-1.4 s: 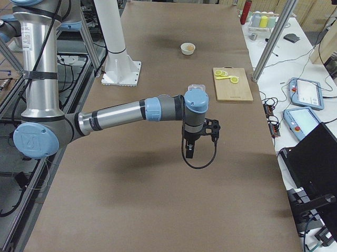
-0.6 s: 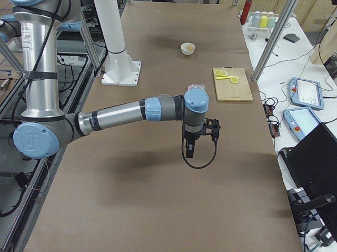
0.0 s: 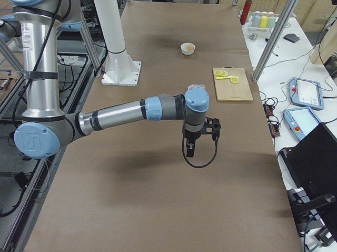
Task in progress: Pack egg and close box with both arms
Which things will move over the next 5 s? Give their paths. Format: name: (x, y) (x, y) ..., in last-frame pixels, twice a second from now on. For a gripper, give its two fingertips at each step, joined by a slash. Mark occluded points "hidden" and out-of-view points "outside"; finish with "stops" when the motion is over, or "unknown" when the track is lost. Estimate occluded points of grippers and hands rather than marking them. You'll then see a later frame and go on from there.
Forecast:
robot's left gripper: outside outside outside outside outside outside/(202, 4) (201, 4)/(201, 9) (202, 15)/(201, 20) (199, 27)/(198, 32) (193, 37)/(192, 43) (192, 41)/(190, 47)

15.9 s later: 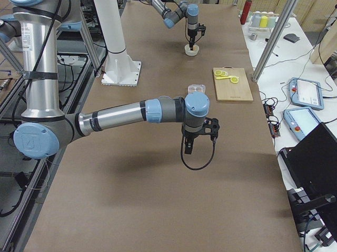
brown egg: (192, 49) (194, 47) (197, 45) (197, 55) (196, 70) hidden hidden hidden hidden hidden hidden
robot's left gripper: (193, 48)/(192, 52) (194, 44)/(193, 48) (197, 43)/(198, 46) (196, 54)/(197, 57) (195, 72)/(197, 74) (194, 82)/(196, 84) (195, 83)/(197, 85) (195, 83)/(197, 85) (195, 84)/(196, 86) (197, 81)/(198, 82) (201, 63)/(204, 65)
robot's right gripper: (189, 134)/(188, 151) (189, 134)/(188, 151) (189, 134)/(188, 151) (189, 134)/(188, 151) (190, 131)/(189, 149) (190, 128)/(189, 145) (193, 122)/(192, 140) (192, 122)/(191, 140) (191, 122)/(190, 140) (192, 122)/(191, 140) (194, 118)/(193, 135)

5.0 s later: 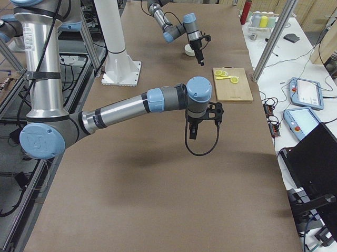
robot's left gripper: (201, 62)/(204, 64) (207, 34)/(210, 35) (210, 17)/(213, 17) (211, 16)/(214, 16) (212, 15)/(215, 15) (212, 15)/(215, 15) (213, 14)/(216, 14) (213, 13)/(216, 14) (215, 5)/(218, 6) outside outside
robot's right gripper: (194, 117)/(193, 135) (195, 109)/(194, 123) (198, 113)/(198, 115) (201, 105)/(201, 105) (199, 95)/(199, 95) (198, 86)/(198, 86) (198, 80)/(198, 80) (199, 63)/(198, 68) (209, 55)/(208, 68) (209, 83)/(212, 95) (195, 113)/(197, 128)

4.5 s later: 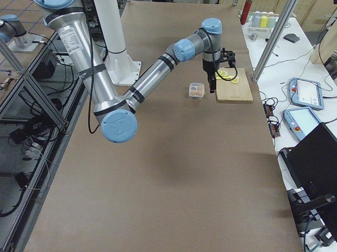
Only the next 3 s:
robot's right gripper: (210, 80)/(212, 91) (197, 111)/(199, 126) (183, 130)/(184, 147) (184, 149)/(184, 166) (185, 157)/(185, 175) (187, 154)/(186, 173) (187, 152)/(187, 171)

